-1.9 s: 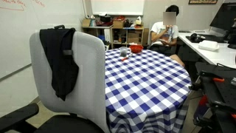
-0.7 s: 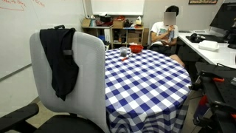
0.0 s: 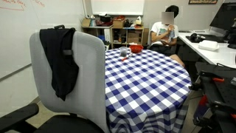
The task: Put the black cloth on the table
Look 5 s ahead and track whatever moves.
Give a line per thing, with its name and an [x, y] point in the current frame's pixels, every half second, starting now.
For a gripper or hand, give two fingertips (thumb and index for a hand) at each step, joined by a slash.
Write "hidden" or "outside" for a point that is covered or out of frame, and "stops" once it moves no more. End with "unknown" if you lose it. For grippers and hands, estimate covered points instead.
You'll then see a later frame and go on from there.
black cloth: [60, 58] [60, 58] [60, 58] [60, 58] [60, 58] [60, 58] [60, 58] [61, 58] [63, 58] [66, 49] [73, 36]
clear water bottle: [171, 32] [175, 32] [180, 31] [184, 31] stops
hand on the left: [171, 27]/[174, 26] [175, 26]/[178, 26] [180, 26]/[182, 25] [184, 26]/[187, 25] [186, 27]/[189, 25] stops
gripper: outside outside [78, 15]/[48, 16] [83, 21]/[60, 22] [81, 26]/[57, 27] [80, 28]/[58, 29] [83, 31]/[63, 32] [80, 32]/[67, 32] [74, 30]/[71, 30] [66, 7]/[65, 7] outside

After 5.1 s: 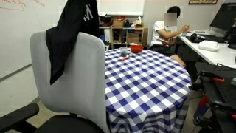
black cloth: [74, 33] [88, 23] [111, 23] [128, 24] [132, 28] [115, 38] [114, 47] [112, 60] [111, 70] [111, 73] [111, 73]
smartphone: [162, 40] [162, 40] [162, 40] [162, 40] [162, 40] [162, 40] [164, 40] [165, 40] [167, 37] [171, 34] [172, 35]
hand on the left: [186, 27]/[189, 26] [186, 27]/[189, 26] [186, 27]/[189, 26] [186, 27]/[189, 26] [186, 27]/[188, 25] [186, 26]/[189, 25] [177, 25]/[179, 24] [170, 35]/[171, 37] [163, 28]/[165, 28] [165, 20]/[167, 18] [174, 14]/[175, 12]
hand on the right: [165, 41]/[162, 41] [165, 41]/[162, 41] [165, 41]/[162, 41] [165, 41]/[162, 41] [165, 41]/[162, 41] [165, 41]/[162, 41] [165, 41]/[162, 41] [167, 40]/[163, 41] [169, 38]/[166, 39] [172, 35]/[170, 36] [173, 35]/[170, 36]
gripper: outside outside outside outside outside outside outside [108, 11]/[107, 11] [107, 35]/[106, 35] [109, 47]/[108, 48] [112, 52]/[104, 52]

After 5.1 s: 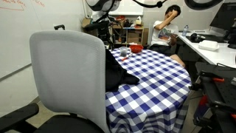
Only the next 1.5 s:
smartphone: [172, 35] [171, 32] [170, 30] [169, 28]
hand on the left: [175, 13]/[177, 11] [173, 22]/[175, 22] [171, 32]/[173, 32] [169, 38]/[171, 40]
hand on the right: [173, 35]/[170, 36] [173, 33]/[170, 33] [172, 30]/[169, 31] [171, 29]/[169, 30]
gripper: [113, 51]/[104, 52] [115, 48]/[102, 49] [118, 38]/[106, 41] [123, 26]/[113, 29]

